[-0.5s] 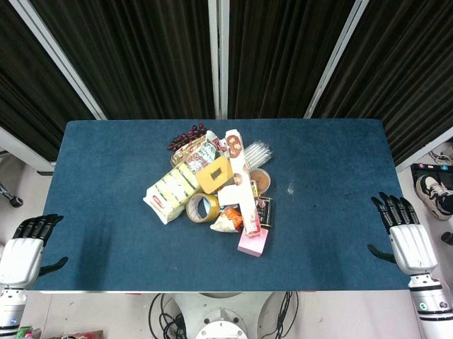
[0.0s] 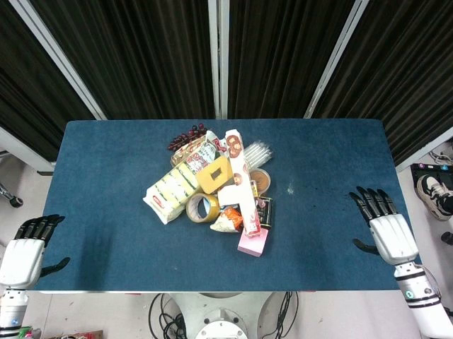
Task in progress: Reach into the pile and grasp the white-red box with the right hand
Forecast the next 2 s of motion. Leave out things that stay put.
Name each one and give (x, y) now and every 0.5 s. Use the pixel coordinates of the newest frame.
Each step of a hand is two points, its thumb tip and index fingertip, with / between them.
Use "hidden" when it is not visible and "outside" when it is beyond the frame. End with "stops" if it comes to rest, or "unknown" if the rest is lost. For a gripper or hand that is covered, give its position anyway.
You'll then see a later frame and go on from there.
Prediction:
long white-red biscuit box: (243, 183) (243, 183) (243, 183) (237, 182) (215, 182)
left robot hand: (69, 258)/(64, 218) (65, 260)/(58, 218) (61, 262)/(52, 221) stops
right robot hand: (353, 240)/(350, 193) (277, 214)/(248, 180) (258, 221)/(224, 186) (249, 211)/(225, 193) (233, 217)/(206, 203)

